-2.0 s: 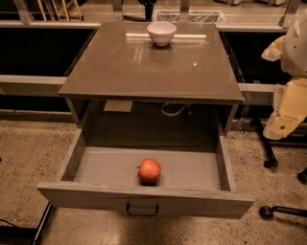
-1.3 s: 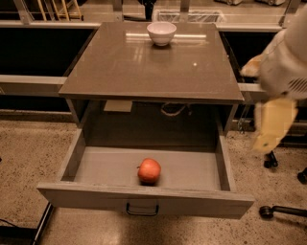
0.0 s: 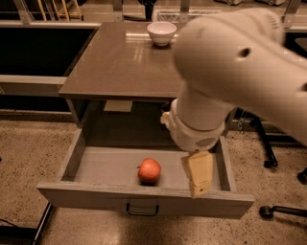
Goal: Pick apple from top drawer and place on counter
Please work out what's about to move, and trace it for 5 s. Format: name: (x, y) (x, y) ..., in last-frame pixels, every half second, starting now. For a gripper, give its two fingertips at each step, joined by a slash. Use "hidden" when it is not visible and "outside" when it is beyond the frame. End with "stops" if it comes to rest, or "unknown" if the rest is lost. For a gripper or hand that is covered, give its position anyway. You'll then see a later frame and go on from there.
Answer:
robot gripper: (162, 121)/(196, 197) (134, 121)/(178, 183) (124, 122)/(175, 178) (126, 127)/(179, 174) (132, 136)/(187, 170) (129, 148)/(186, 169) (128, 154)/(184, 168) (129, 160)/(178, 171) (133, 165)/(168, 173) (136, 167)/(162, 172) (138, 164)/(163, 171)

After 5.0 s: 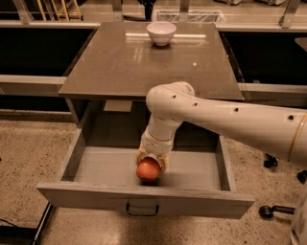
red apple: (148, 169) (144, 144) (141, 128) (137, 117) (134, 105) (138, 86) (141, 71) (141, 70) (146, 68) (150, 67) (153, 67)
robot gripper: (138, 164)/(163, 171) (133, 138)/(159, 148) (130, 121)/(155, 132) (126, 109)/(152, 121) (122, 97)/(149, 109) (127, 78)/(153, 92) (130, 61)/(155, 79) (132, 60)/(156, 78) (137, 57)/(159, 75) (143, 55)/(162, 74) (145, 56)/(164, 76)

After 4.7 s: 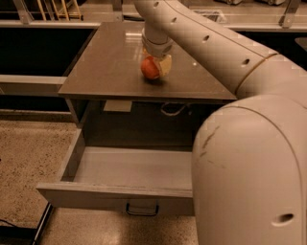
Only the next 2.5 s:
red apple: (152, 67) (154, 67) (153, 66) (153, 65) (156, 65) (158, 65)
robot gripper: (144, 56)/(163, 76) (146, 56)/(164, 76) (144, 52)/(166, 77) (141, 47)/(170, 78) (140, 40)/(175, 76) (139, 36)/(178, 75)

